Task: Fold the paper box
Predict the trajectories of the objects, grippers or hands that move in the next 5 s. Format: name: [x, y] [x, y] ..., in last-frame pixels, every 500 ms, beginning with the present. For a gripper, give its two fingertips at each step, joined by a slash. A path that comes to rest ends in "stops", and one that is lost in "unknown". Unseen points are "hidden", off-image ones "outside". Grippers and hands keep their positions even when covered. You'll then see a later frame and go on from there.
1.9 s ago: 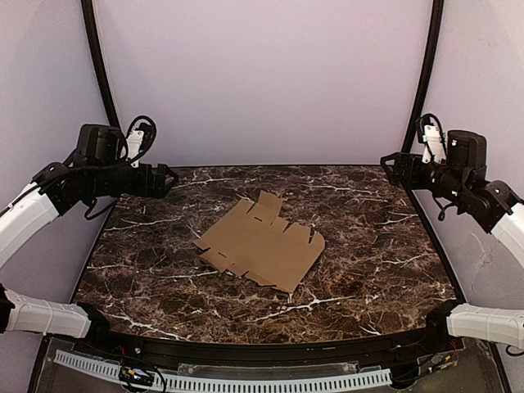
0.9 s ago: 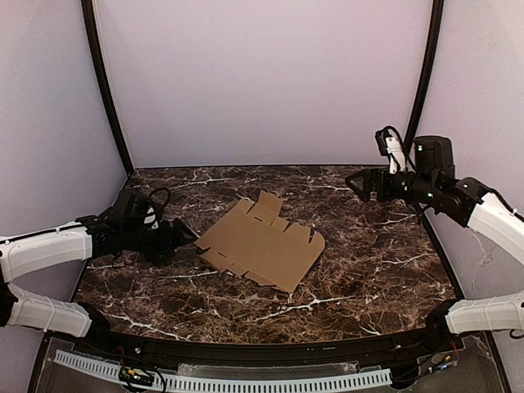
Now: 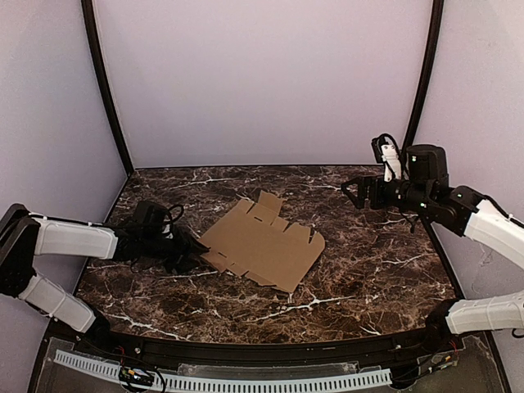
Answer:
brown cardboard box blank: [260, 243] [260, 243] [267, 236] [269, 231] [263, 245] [260, 252] [258, 258] stops
robot's left gripper: [199, 263]/[208, 250] [203, 261]/[206, 256] [206, 252]/[206, 251] [211, 221]/[211, 221] [199, 227]/[200, 227] [201, 226]/[201, 226] [199, 227]/[200, 227] stops
robot's right gripper: [342, 187]/[369, 182] [344, 188]/[371, 184] [347, 189]/[374, 184] [340, 175]/[364, 159] [301, 194]/[309, 163] [278, 211]/[282, 186] [272, 207]/[276, 188] [266, 213]/[269, 199] [265, 209]/[267, 197] [265, 213]/[266, 204] [265, 210]/[265, 209]

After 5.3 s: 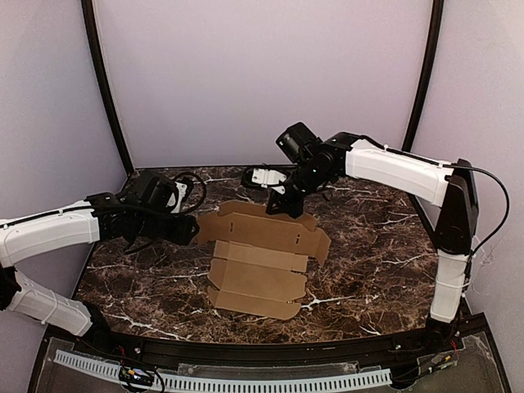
brown cardboard box blank: [261, 258] [261, 264] [258, 264] [253, 262] [248, 261] [245, 262] [248, 259] [250, 254] [248, 256] stops
robot's left gripper: [182, 224]/[198, 230] [192, 217]/[206, 219] [210, 212]/[210, 212] [220, 218]/[221, 218] [231, 220]/[232, 220] [232, 211]/[233, 211] [230, 212]/[230, 212] [206, 217]/[207, 217] [197, 223]/[198, 223] [202, 228]/[202, 229] [203, 231]/[204, 231]
robot's right gripper: [268, 213]/[268, 213] [267, 222]/[267, 222] [264, 222]/[264, 222] [263, 218]/[263, 218] [257, 216]/[257, 216] [258, 221]/[258, 221] [261, 217]/[261, 217] [267, 211]/[267, 211] [267, 218]/[267, 218] stops

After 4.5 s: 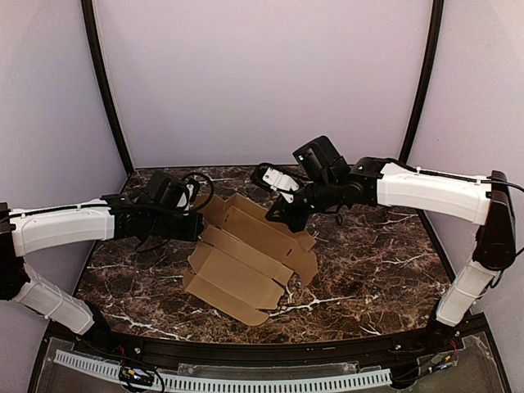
robot's left gripper: [202, 228]/[202, 229] [203, 231]/[204, 231] [201, 230]/[201, 230] [198, 229]/[199, 229] [188, 215]/[189, 215] [192, 222]/[193, 223] [204, 232]/[204, 232] [208, 233]/[208, 233] [212, 236]/[212, 236] [211, 236]/[212, 236] [201, 232]/[201, 232]
robot's right gripper: [267, 218]/[267, 218] [267, 218]/[267, 217] [267, 217]/[267, 217] [266, 218]/[266, 217] [276, 212]/[276, 212] [284, 221]/[284, 220] [285, 214]/[285, 214] [284, 211]/[284, 210] [281, 211]/[281, 211] [280, 212]/[280, 212] [280, 219]/[280, 219]

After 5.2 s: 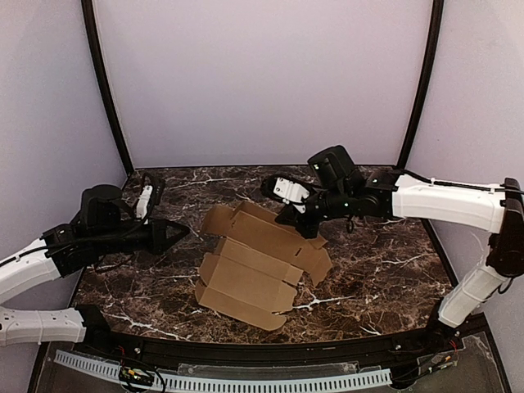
brown cardboard box blank: [257, 264] [262, 275] [265, 285] [266, 285] [267, 285] [264, 285] [263, 291] [265, 295] [267, 298] [268, 293] [267, 294]
robot's left gripper: [189, 231]/[189, 231] [176, 242]/[176, 242] [179, 250]/[179, 250] [202, 250]/[202, 250] [214, 256]/[214, 256] [213, 263]/[213, 263] [216, 267]/[216, 267] [217, 272]/[217, 272] [215, 276]/[215, 276] [215, 281]/[215, 281] [213, 283]/[214, 283]
robot's right gripper: [277, 221]/[277, 221] [270, 234]/[270, 234] [270, 243]/[270, 243] [269, 244]/[269, 243] [269, 240]/[269, 240] [268, 241]/[268, 241] [266, 245]/[266, 245] [264, 250]/[264, 250] [263, 258]/[263, 258] [260, 257]/[260, 257] [258, 261]/[258, 261]

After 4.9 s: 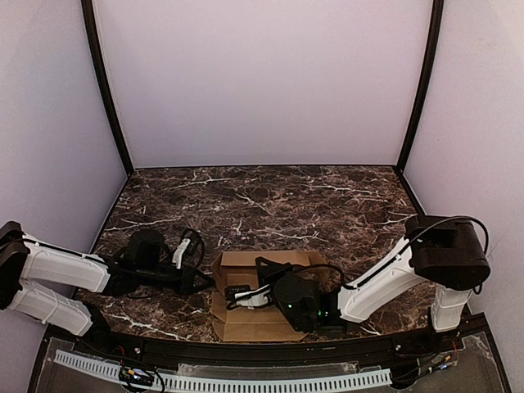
brown cardboard box blank: [267, 293] [268, 295] [269, 297] [270, 298] [270, 298] [270, 299] [269, 299] [261, 303] [257, 299] [260, 300] [262, 302]
robot's left gripper: [214, 283]/[214, 283] [214, 281]/[215, 281] [215, 284]/[219, 286] [220, 282]/[225, 286] [225, 282]/[235, 289] [226, 275]/[238, 283] [233, 273]/[238, 277] [234, 272]/[235, 272] [239, 262]/[240, 263] [247, 259]/[247, 260] [259, 263]/[260, 264]
robot's right gripper: [258, 260]/[258, 260] [259, 263]/[259, 263] [261, 267]/[261, 267] [262, 267]/[262, 267] [263, 268]/[263, 268] [263, 268]/[263, 268] [266, 268]/[266, 268] [260, 275]/[261, 267] [253, 278]/[262, 247] [271, 274]/[289, 238] [278, 249]/[290, 235]

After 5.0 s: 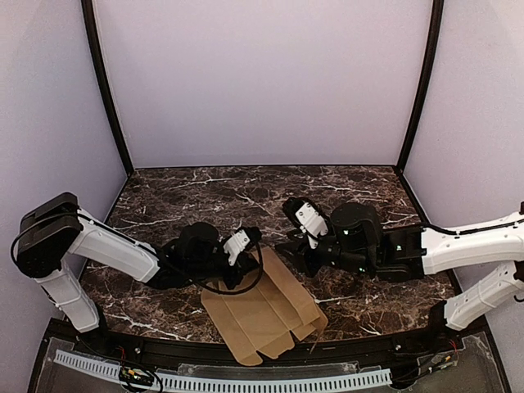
robot's right gripper: [277, 247]/[287, 236] [260, 250]/[260, 250] [254, 254]/[254, 254] [254, 257]/[255, 257] [254, 258]/[254, 258] [252, 260]/[252, 260] stops

